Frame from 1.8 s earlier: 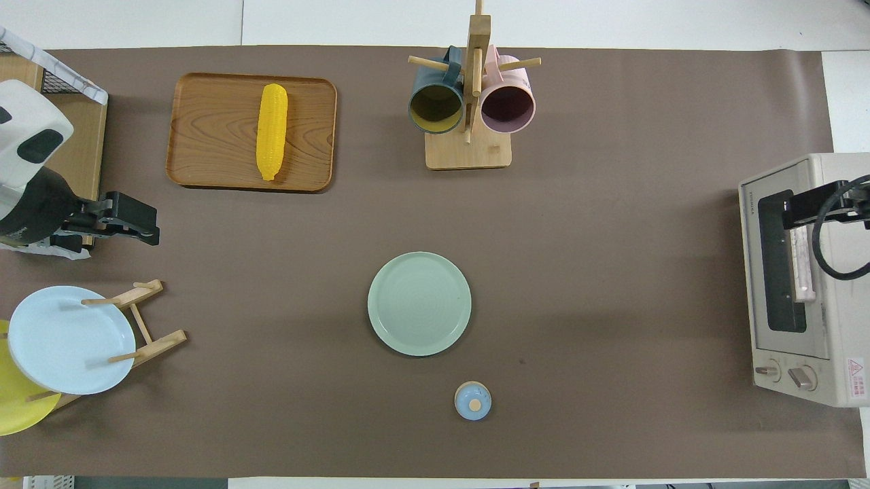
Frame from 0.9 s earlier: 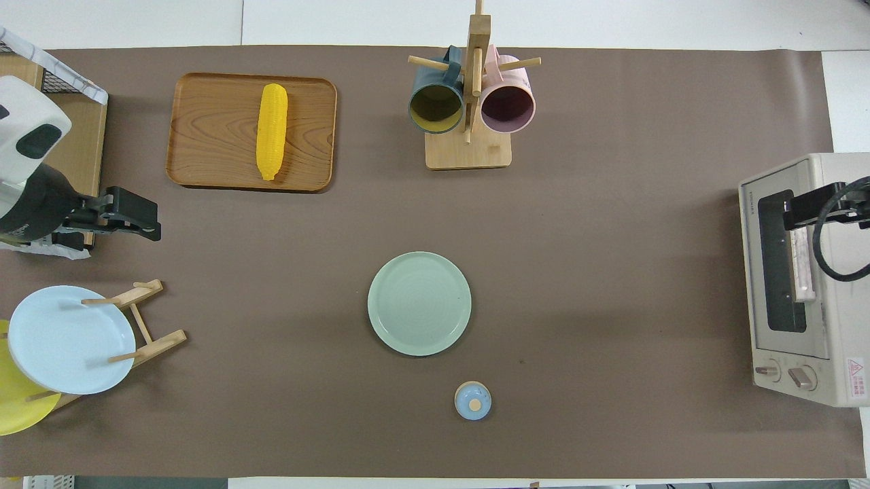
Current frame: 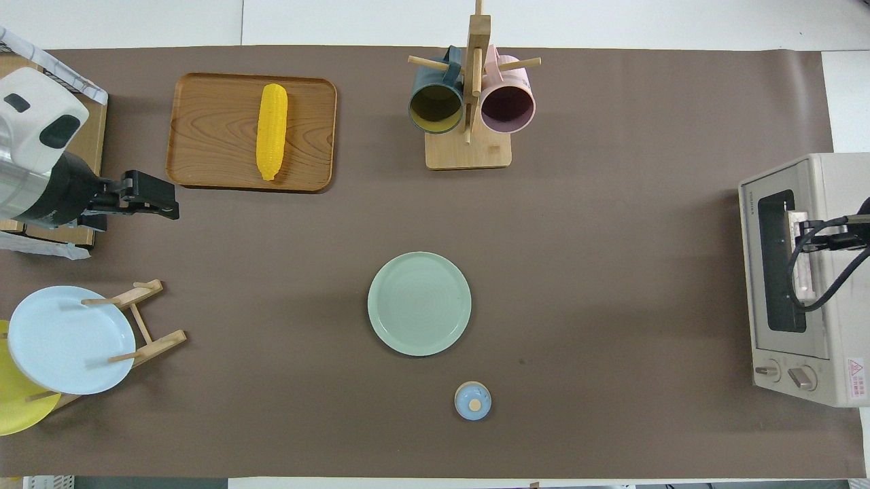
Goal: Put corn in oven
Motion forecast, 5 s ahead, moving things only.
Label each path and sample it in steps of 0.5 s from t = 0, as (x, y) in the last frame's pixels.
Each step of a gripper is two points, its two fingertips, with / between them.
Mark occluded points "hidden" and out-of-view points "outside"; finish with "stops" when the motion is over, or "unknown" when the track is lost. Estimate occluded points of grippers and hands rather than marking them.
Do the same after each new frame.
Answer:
yellow corn cob: (272, 132) (272, 132) (272, 132) (272, 132) (272, 132) (272, 130) (272, 129) (309, 172) (363, 235) (417, 299) (422, 316)
oven door with glass window: (784, 261) (784, 261) (784, 261) (784, 261) (784, 261) (784, 261) (783, 261) (768, 262) (745, 263) (725, 264) (717, 265)
robot's left gripper: (168, 206)/(100, 218) (238, 160)/(184, 170) (288, 115)/(241, 124) (290, 109)/(244, 116) (288, 112)/(243, 118) (281, 113)/(253, 117) (279, 112)/(254, 115) (276, 108)/(250, 114) (319, 165)/(288, 175) (420, 264)/(391, 273) (427, 289)/(400, 296)
robot's right gripper: (804, 243)/(804, 243) (810, 248)/(809, 248) (795, 247)/(795, 247) (797, 252)/(796, 252) (803, 253)/(802, 253) (803, 253)/(803, 253) (802, 253)/(802, 254) (762, 253)/(762, 253) (708, 253)/(707, 253) (686, 254)/(686, 254) (672, 255)/(671, 255)

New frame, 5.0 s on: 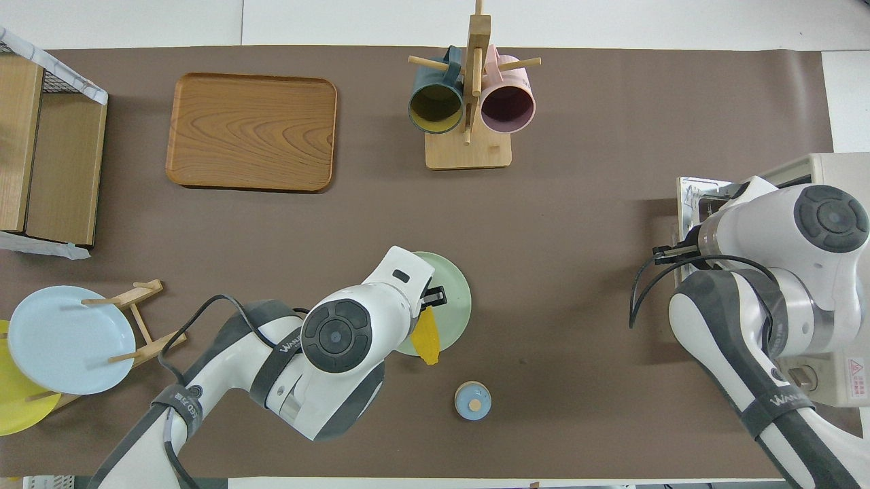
robot's left gripper: (427, 290)/(400, 297) (430, 300)/(404, 306) (433, 295)/(396, 304) (412, 263)/(363, 279) (298, 219)/(240, 235) (220, 253)/(152, 264) (184, 257)/(110, 268) (186, 239)/(114, 250) stops
robot's right gripper: (671, 255)/(671, 255) (669, 255)/(668, 255) (664, 256)/(664, 256) (661, 257)/(660, 257) (652, 259)/(652, 259) (637, 260)/(636, 260) (585, 245)/(578, 246) (532, 236)/(502, 239) (417, 251)/(371, 252) (378, 277)/(335, 281) (382, 304)/(349, 309)

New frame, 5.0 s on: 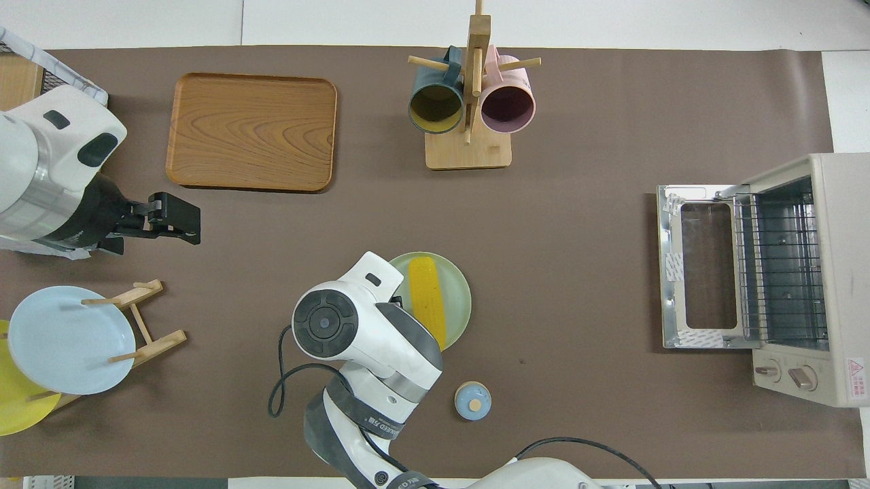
yellow corn cob: (427, 306) (427, 308) (444, 306) (524, 275) hidden (756, 264) hidden hidden hidden hidden hidden
pale green plate: (420, 303) (424, 305) (442, 303) (511, 272) hidden (748, 261) hidden hidden hidden hidden hidden
robot's right gripper: (381, 305)/(348, 310) (391, 317)/(368, 321) (389, 316)/(387, 317) (456, 272)/(455, 273) (585, 255)/(584, 255) (675, 255)/(674, 255) (713, 258)/(712, 259) (728, 264)/(726, 264) (730, 269)/(721, 270) (740, 263)/(722, 265) (692, 238)/(690, 239)

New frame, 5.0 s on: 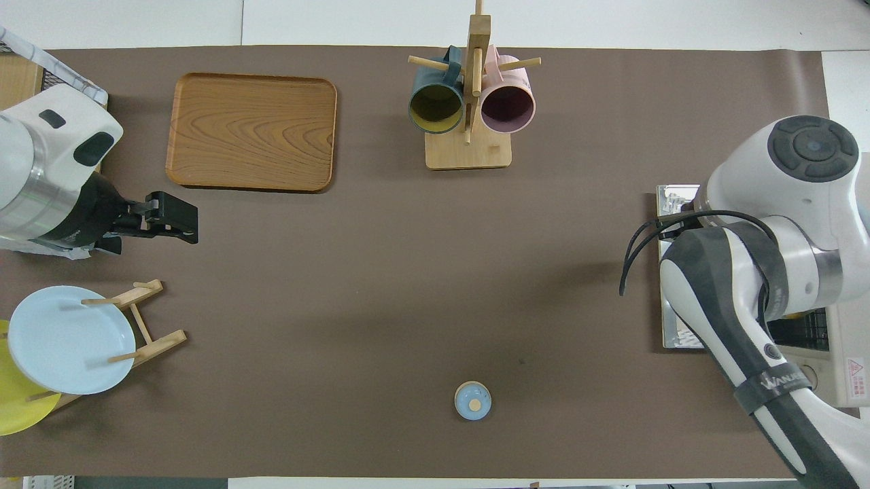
pale green plate: hidden (776, 264) (776, 264) (776, 264) (776, 264) (776, 264) (788, 262) hidden hidden (821, 261) (821, 261)
oven door with glass window: (704, 266) (704, 266) (704, 266) (704, 266) (704, 266) (704, 266) (710, 265) (751, 261) (783, 261) stops
robot's right gripper: (687, 237)/(686, 237) (641, 245)/(641, 245) (639, 255)/(638, 255) (642, 257)/(642, 257) (647, 261)/(647, 261) (653, 265)/(653, 266) (664, 264)/(663, 265) (732, 258)/(732, 259) (797, 257)/(796, 257) (812, 265)/(811, 265) (835, 252)/(822, 255)

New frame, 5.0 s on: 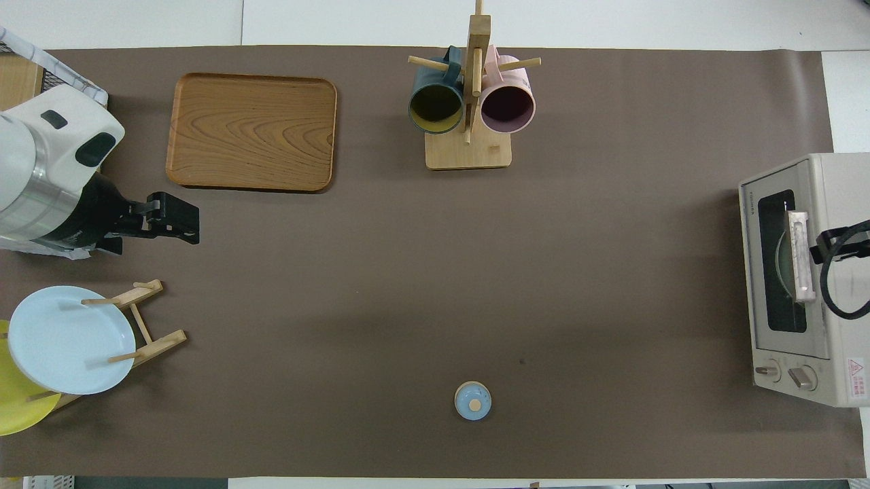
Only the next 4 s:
robot's right gripper: (837, 251)/(821, 254) (867, 237)/(796, 247) (855, 231)/(779, 240) (860, 224)/(782, 232) (861, 221)/(783, 229) (862, 221)/(784, 228) (865, 221)/(787, 228) outside/(798, 232) outside/(807, 234)

